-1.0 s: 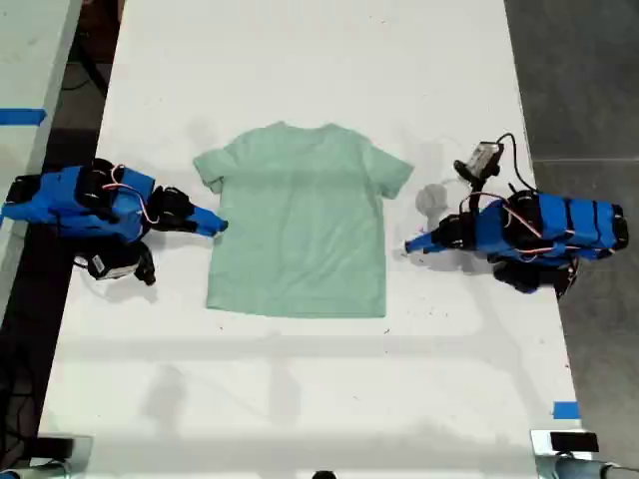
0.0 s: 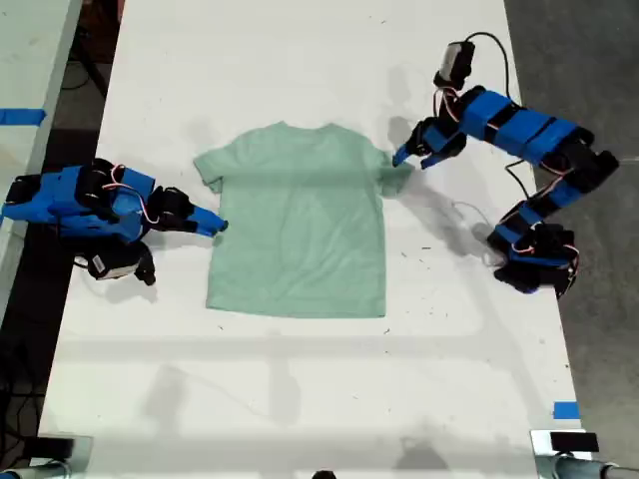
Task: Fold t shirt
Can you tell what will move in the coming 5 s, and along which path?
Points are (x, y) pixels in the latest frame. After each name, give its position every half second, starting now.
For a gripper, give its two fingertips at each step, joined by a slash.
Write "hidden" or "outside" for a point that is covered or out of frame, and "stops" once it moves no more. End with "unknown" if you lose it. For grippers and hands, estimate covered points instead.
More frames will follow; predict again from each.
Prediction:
robot's left gripper: (220, 234)/(224, 232) (220, 234)/(224, 232) (220, 234)/(224, 232) (220, 234)/(224, 232) (220, 234)/(224, 232) (221, 227)/(225, 224) (221, 227)/(225, 224) (221, 227)/(225, 225) (222, 220)/(226, 218) (227, 237)/(227, 235) (225, 231)/(225, 231)
robot's right gripper: (420, 159)/(439, 164) (407, 156)/(409, 157) (337, 165)/(339, 165) (370, 139)/(375, 140) (424, 229)/(424, 229) (423, 246)/(423, 246) stops

